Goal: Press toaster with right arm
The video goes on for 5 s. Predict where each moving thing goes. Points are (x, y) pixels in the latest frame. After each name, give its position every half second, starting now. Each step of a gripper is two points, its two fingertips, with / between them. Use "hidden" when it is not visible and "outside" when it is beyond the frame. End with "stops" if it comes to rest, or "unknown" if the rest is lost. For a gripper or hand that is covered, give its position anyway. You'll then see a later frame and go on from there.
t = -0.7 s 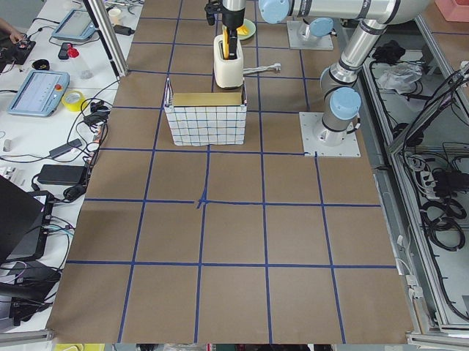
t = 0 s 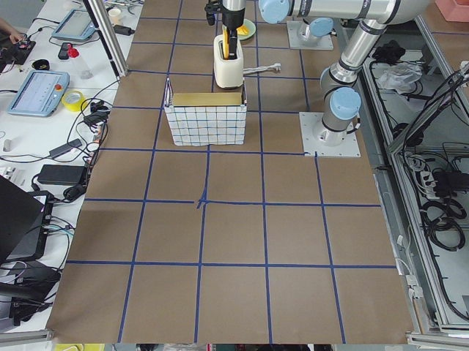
left gripper: (226, 29)/(229, 29) (226, 31)/(229, 31) (226, 32)/(229, 32) (225, 35)/(228, 35) (225, 38)/(228, 38) (225, 41)/(228, 41) (225, 42)/(228, 42) (225, 43)/(228, 43) stops

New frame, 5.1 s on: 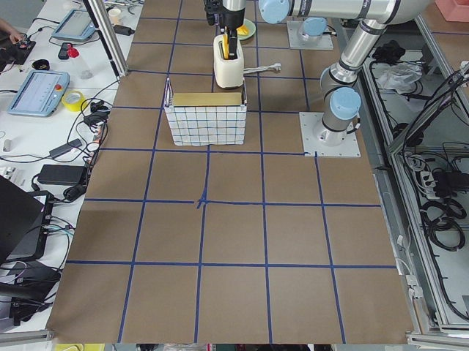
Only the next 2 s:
left gripper: (225, 47)/(228, 47) (225, 37)/(228, 37) (226, 29)/(229, 29) stops

